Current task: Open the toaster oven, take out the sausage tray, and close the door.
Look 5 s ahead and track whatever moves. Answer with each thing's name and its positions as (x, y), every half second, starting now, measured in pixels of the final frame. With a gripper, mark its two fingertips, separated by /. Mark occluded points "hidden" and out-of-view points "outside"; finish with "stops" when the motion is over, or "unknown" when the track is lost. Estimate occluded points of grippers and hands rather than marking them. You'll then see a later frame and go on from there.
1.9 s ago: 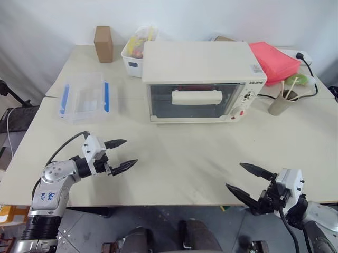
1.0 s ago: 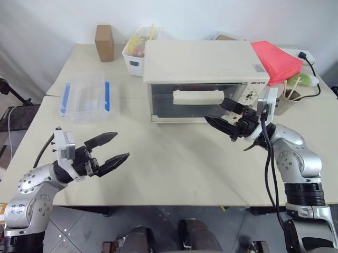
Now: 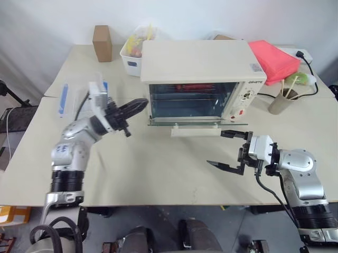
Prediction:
glass oven door with cream handle: (194, 125) (193, 133) (189, 138) (186, 142) (184, 142) (181, 141) (177, 140) (174, 138) (177, 136) stops
metal baking tray: (187, 86) (190, 86) (185, 86) (182, 85) (179, 85) (175, 85) (175, 87) (175, 91) (178, 102) (181, 114) (179, 119)
red sausage: (177, 83) (181, 83) (176, 83) (173, 83) (170, 83) (164, 83) (162, 85) (162, 89) (166, 100) (170, 113) (173, 118)
red sausage: (197, 86) (200, 86) (196, 86) (192, 85) (189, 85) (184, 85) (183, 89) (184, 95) (190, 110) (194, 122) (194, 126)
cream toaster oven: (199, 80) (202, 80) (197, 80) (193, 80) (190, 79) (184, 79) (181, 77) (180, 76) (185, 75) (188, 75) (189, 75)
left gripper: (147, 100)/(148, 102) (164, 123)/(165, 125) (154, 129)/(159, 138) (137, 132)/(151, 149) (134, 132)/(150, 149) (142, 126)/(156, 144) (146, 109)/(157, 124) (148, 94)/(156, 107) (145, 90)/(153, 102) (146, 94)/(153, 107) (140, 110)/(141, 121)
right gripper: (214, 132)/(206, 161) (224, 141)/(215, 168) (215, 120)/(201, 145) (196, 99)/(180, 122) (194, 92)/(183, 107) (187, 89)/(185, 100) (186, 94)/(185, 100) (186, 101)/(186, 104) (192, 117)/(192, 119) (196, 128)/(196, 131) (196, 133)/(196, 135)

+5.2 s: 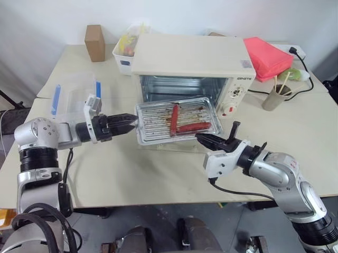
glass oven door with cream handle: (178, 134) (176, 135) (176, 135) (177, 135) (180, 126) (186, 110) (193, 97) (197, 98) (200, 100) (201, 100) (196, 99)
metal baking tray: (178, 121) (170, 125) (157, 127) (119, 145) (102, 150) (101, 149) (112, 151) (147, 154) (182, 157) (196, 159) (193, 159)
red sausage: (174, 120) (167, 124) (160, 128) (131, 142) (118, 145) (117, 144) (128, 145) (163, 149) (199, 152) (213, 155) (210, 155)
red sausage: (194, 127) (187, 129) (177, 131) (145, 142) (132, 142) (131, 141) (142, 144) (173, 154) (203, 165) (214, 175) (210, 172)
cream toaster oven: (189, 75) (186, 75) (186, 75) (187, 76) (189, 77) (194, 77) (201, 77) (206, 79) (210, 81) (211, 81) (206, 80)
left gripper: (138, 117)/(136, 126) (155, 125)/(153, 129) (142, 128)/(140, 131) (105, 147)/(104, 151) (90, 155)/(89, 158) (89, 155)/(88, 159) (100, 155)/(99, 159) (134, 154)/(132, 157) (168, 152)/(166, 154) (171, 150)/(170, 155) (141, 146)/(143, 159)
right gripper: (195, 134)/(196, 137) (187, 137)/(189, 139) (192, 132)/(190, 145) (223, 142)/(222, 149) (235, 137)/(234, 141) (233, 125)/(229, 132) (231, 127)/(224, 145) (252, 147)/(239, 168) (272, 167)/(254, 190) (276, 173)/(257, 196) (270, 167)/(254, 192)

